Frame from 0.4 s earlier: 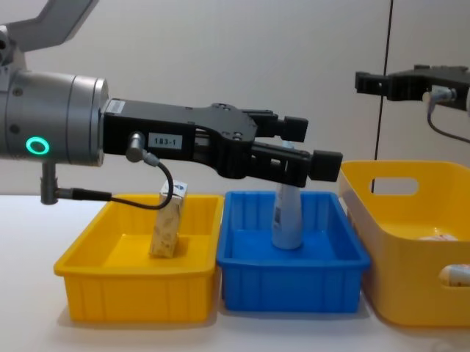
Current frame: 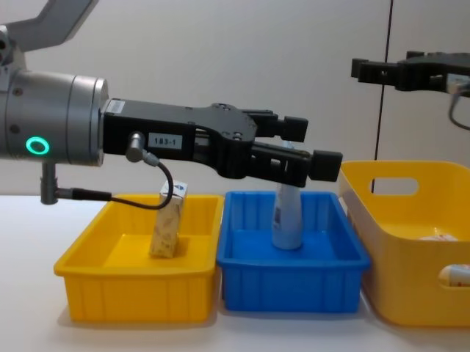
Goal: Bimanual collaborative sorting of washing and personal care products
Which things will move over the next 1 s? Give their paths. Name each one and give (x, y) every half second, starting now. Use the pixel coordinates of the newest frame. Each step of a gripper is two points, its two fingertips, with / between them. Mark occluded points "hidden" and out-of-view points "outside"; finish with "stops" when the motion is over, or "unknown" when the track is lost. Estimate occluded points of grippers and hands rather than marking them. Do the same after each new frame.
right gripper: (358, 68)/(414, 59) (394, 85)/(441, 71) (414, 98)/(455, 81)

